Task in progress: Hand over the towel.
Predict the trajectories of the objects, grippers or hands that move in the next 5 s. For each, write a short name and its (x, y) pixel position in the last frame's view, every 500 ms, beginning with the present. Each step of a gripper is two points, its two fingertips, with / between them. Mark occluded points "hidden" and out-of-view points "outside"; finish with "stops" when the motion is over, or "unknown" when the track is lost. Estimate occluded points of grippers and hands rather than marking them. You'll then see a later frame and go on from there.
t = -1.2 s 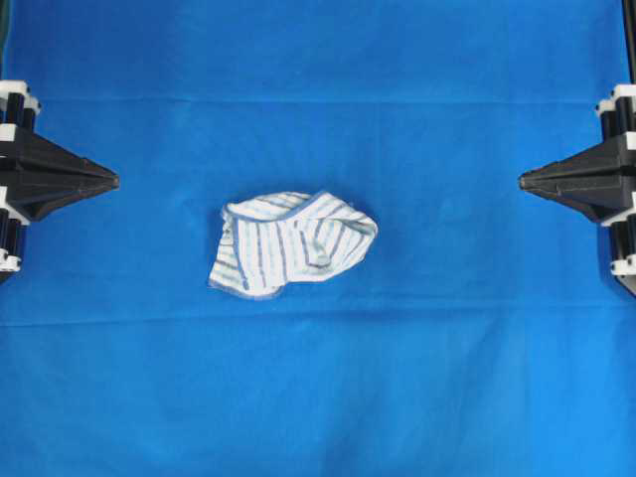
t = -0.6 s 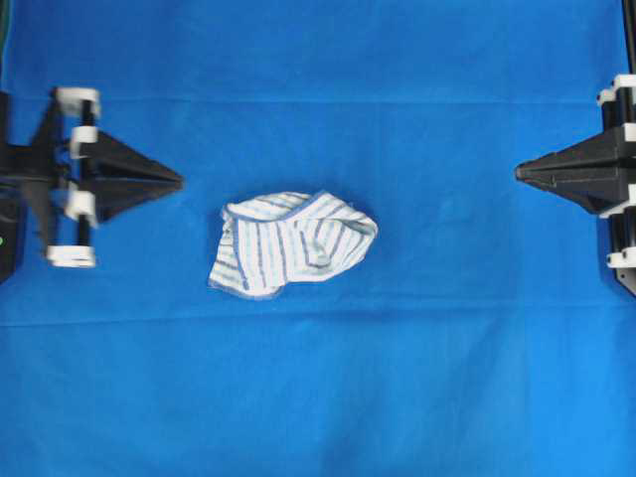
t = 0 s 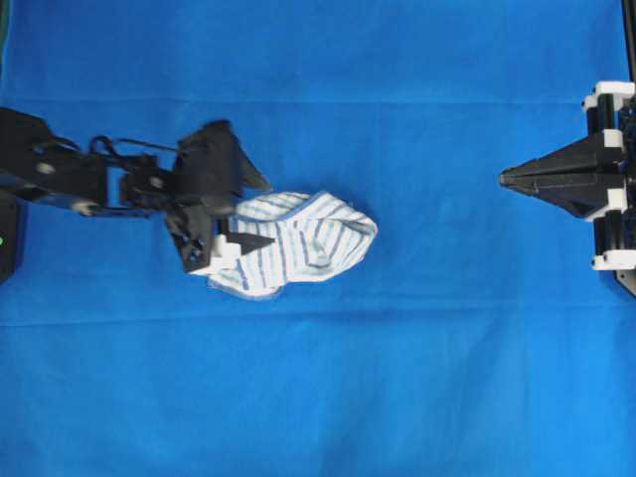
white towel with blue stripes: (288, 242) (289, 243) (304, 222) (332, 183) (343, 165) (338, 166) (305, 172) (282, 180) (282, 183) (279, 185) (290, 182)
robot's left gripper: (276, 181)/(281, 246) (276, 194)/(281, 253) (287, 206)/(287, 214) (305, 143)/(306, 153) (306, 129)/(307, 140) (306, 130)/(306, 141) (306, 132)/(306, 143) (306, 137)/(307, 149) (311, 147)/(312, 158) (310, 118)/(311, 188) (226, 99)/(225, 197)
robot's right gripper: (496, 205)/(494, 181) (490, 207)/(489, 184) (490, 207)/(489, 184) (490, 208)/(488, 185) (489, 208)/(487, 186) (438, 237)/(432, 156) (304, 260)/(300, 172) (258, 261)/(255, 174) (259, 234)/(258, 202) (260, 238)/(259, 206) (283, 234)/(281, 201)

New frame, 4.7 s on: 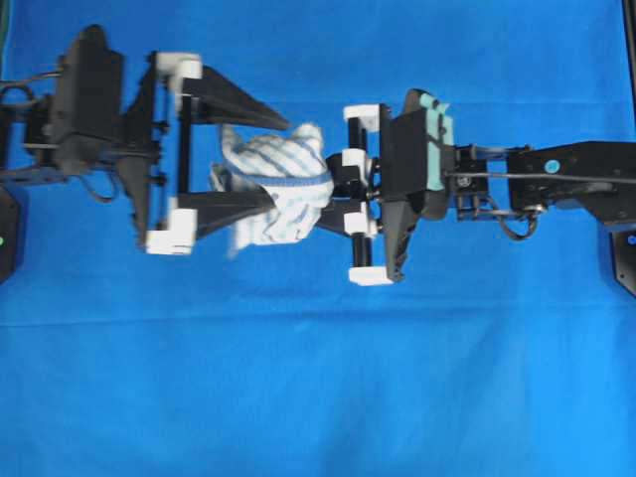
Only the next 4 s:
white towel with blue stripes: (276, 186) (299, 179) (296, 202) (292, 226) (290, 239) (286, 236) (287, 234) (305, 226) (305, 226)
robot's left gripper: (288, 108)/(289, 202) (200, 93)/(197, 193) (205, 97)/(203, 195) (205, 97)/(203, 195) (205, 97)/(203, 195) (205, 97)/(203, 195) (205, 100)/(202, 199) (206, 101)/(203, 200) (141, 105)/(135, 202)
robot's right gripper: (262, 236)/(261, 204) (292, 233)/(291, 201) (302, 255)/(302, 228) (316, 275)/(315, 252) (315, 276)/(315, 253) (317, 290)/(319, 230) (325, 262)/(324, 184) (372, 244)/(366, 152) (448, 233)/(441, 137)

